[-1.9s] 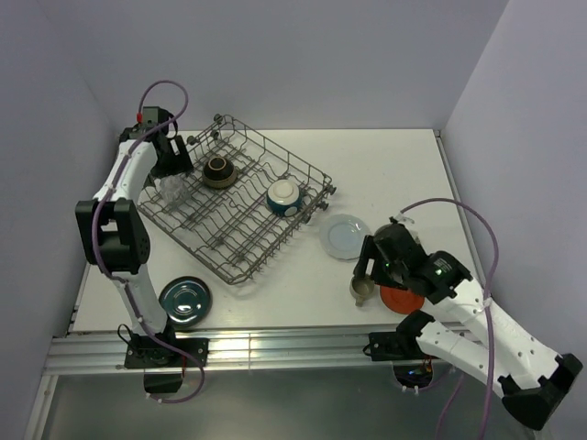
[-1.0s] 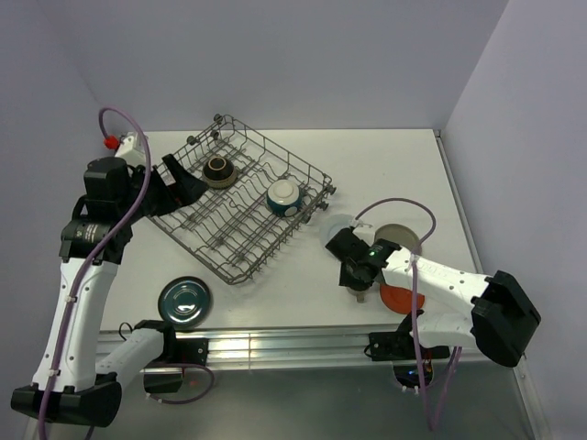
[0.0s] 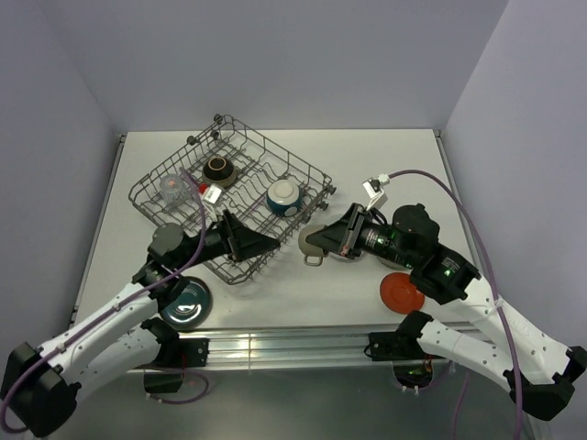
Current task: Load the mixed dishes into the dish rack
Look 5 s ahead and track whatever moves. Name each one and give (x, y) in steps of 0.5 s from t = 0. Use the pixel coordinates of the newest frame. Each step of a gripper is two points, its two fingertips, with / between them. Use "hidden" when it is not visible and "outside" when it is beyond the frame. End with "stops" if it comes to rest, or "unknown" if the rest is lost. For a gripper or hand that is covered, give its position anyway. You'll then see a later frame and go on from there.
beige mug: (313, 242) (313, 241) (315, 234) (319, 233) (298, 204) (265, 211) hidden hidden (259, 222) stops
robot's left gripper: (278, 241)/(279, 241) (310, 254)/(311, 254) (317, 251)/(317, 251) (318, 251)/(317, 250) (298, 226)/(300, 225) (257, 220)/(261, 220) (253, 229)/(257, 228) (243, 232)/(269, 229) (234, 220)/(264, 214) (207, 211)/(237, 203) (211, 222)/(239, 216)
robot's right gripper: (308, 236)/(309, 237) (308, 234)/(308, 234) (309, 230)/(309, 230) (308, 232)/(315, 233) (329, 239)/(345, 243) (348, 245)/(368, 250) (351, 248)/(372, 253) (343, 259)/(373, 269) (343, 256)/(365, 272) (338, 258)/(352, 272) (343, 249)/(349, 261)

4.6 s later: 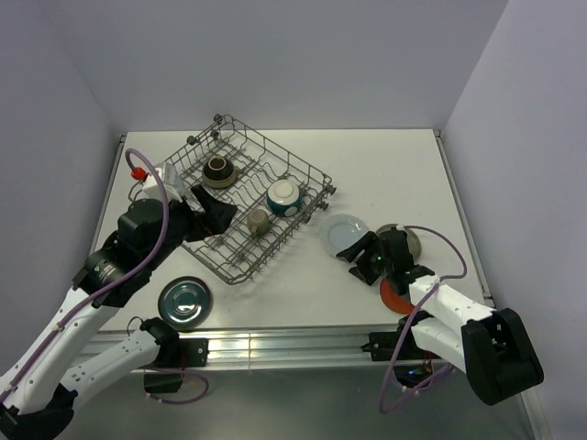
pale blue plate: (345, 236) (343, 235) (341, 231) (357, 242) (375, 215) (331, 188) (285, 161) (252, 154) (245, 167) (247, 170) (250, 170)
robot's left gripper: (206, 213)/(235, 207) (211, 223)/(239, 217) (211, 224)/(238, 218) (212, 227)/(241, 221) (207, 222)/(237, 212) (202, 217)/(232, 205) (209, 222)/(238, 212) (210, 227)/(238, 216) (201, 228)/(230, 216) stops
robot's right gripper: (339, 255)/(351, 269) (345, 249)/(349, 259) (347, 247)/(347, 247) (362, 255)/(362, 255) (382, 229)/(382, 229) (331, 167)/(331, 167) (292, 157)/(292, 157) (268, 167)/(268, 167) (259, 169)/(259, 169) (262, 172)/(262, 172) (265, 172)/(270, 168)

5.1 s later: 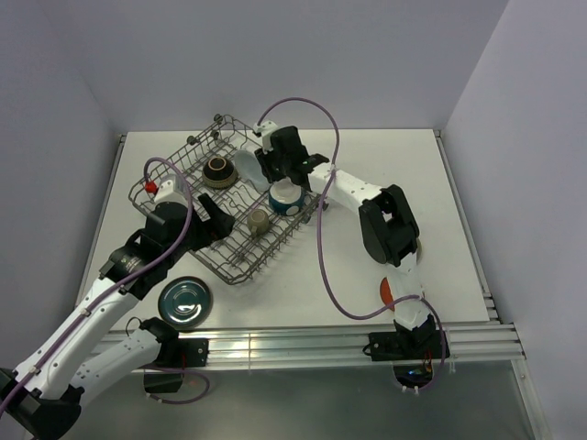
robot's left gripper: (204, 230)/(232, 218) (203, 233)/(230, 221) (192, 222)/(221, 208) (197, 254)/(223, 238) (192, 274)/(215, 251) (171, 275)/(183, 242) (158, 277)/(160, 244) (174, 290)/(177, 261) (181, 294)/(182, 266) (186, 293)/(187, 275) (189, 288)/(189, 275)
robot's right gripper: (263, 173)/(271, 168) (264, 172)/(279, 163) (250, 238)/(265, 232) (294, 242)/(309, 239) (308, 246)/(324, 244) (310, 247)/(326, 245) (318, 249)/(334, 247) (324, 250)/(340, 247) (328, 250)/(343, 248) stops

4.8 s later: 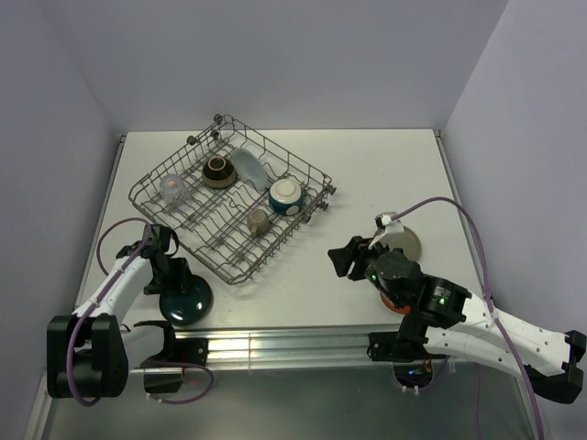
dark teal plate: (185, 300) (186, 299) (179, 305) (173, 306) (174, 307) (175, 308) (175, 308) (175, 308) (175, 308) (174, 309) (166, 308)
robot's left gripper: (188, 289)/(188, 276) (186, 286)/(186, 274) (179, 284)/(179, 284) (177, 283)/(177, 283) (173, 281)/(173, 281) (171, 281)/(171, 281) (176, 293)/(178, 272) (178, 296)/(180, 280) (181, 292)/(182, 287) (177, 288)/(177, 286) (165, 283)/(165, 282)
robot's right gripper: (329, 251)/(345, 249) (328, 251)/(344, 249) (323, 253)/(339, 251) (311, 258)/(327, 254) (254, 268)/(270, 259) (222, 295)/(235, 281) (239, 291)/(251, 278) (251, 287)/(264, 274) (256, 283)/(270, 270) (258, 283)/(271, 270) (227, 288)/(239, 274)

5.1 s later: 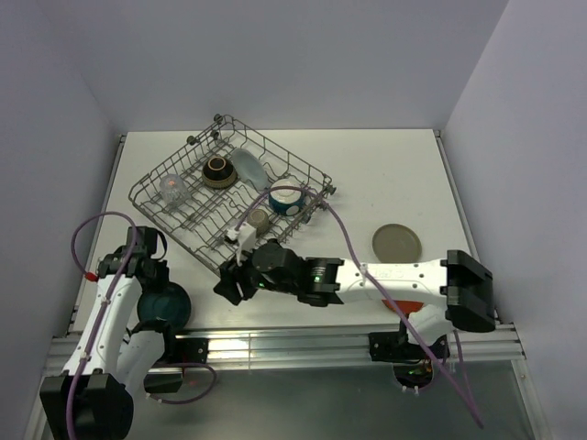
dark teal plate: (164, 307) (162, 308) (163, 309) (165, 310) (166, 310) (167, 310) (171, 311) (165, 286) (194, 202) (223, 164) hidden
robot's left gripper: (165, 283)/(165, 282) (165, 284)/(165, 283) (167, 284)/(168, 284) (168, 287)/(168, 286) (169, 288)/(169, 287) (170, 289)/(170, 288) (151, 273)/(158, 252) (110, 260)/(115, 236) (116, 260)/(123, 237) (142, 255)/(151, 236) (149, 252)/(158, 234)
robot's right gripper: (214, 289)/(227, 275) (199, 307)/(208, 291) (198, 311)/(207, 294) (185, 310)/(196, 291) (179, 314)/(189, 295) (182, 305)/(183, 302) (187, 304)/(188, 302) (188, 290)/(190, 288) (197, 200)/(200, 199) (249, 159)/(252, 158) (248, 173)/(250, 171)

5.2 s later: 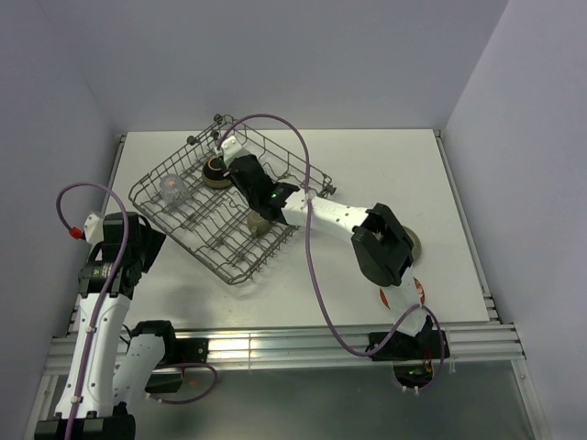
grey-brown plate: (396, 246) (396, 246) (396, 246) (396, 246) (396, 246) (396, 246) (396, 246) (396, 246) (395, 245) (389, 245) (382, 244)
robot's left gripper: (151, 253)/(160, 235) (154, 253)/(163, 236) (155, 253)/(164, 237) (156, 254)/(165, 237) (156, 254)/(165, 237) (159, 254)/(168, 237) (178, 248)/(189, 232) (227, 252)/(242, 241) (259, 261)/(275, 255) (283, 267)/(301, 264) (302, 259)/(320, 260)
robot's right gripper: (248, 174)/(251, 173) (249, 177)/(252, 176) (245, 183)/(247, 181) (245, 187)/(247, 185) (247, 187)/(249, 185) (236, 191)/(251, 177) (245, 172)/(272, 157) (352, 191)/(381, 197) (363, 232)/(382, 238) (369, 235)/(369, 235) (360, 230)/(360, 230)

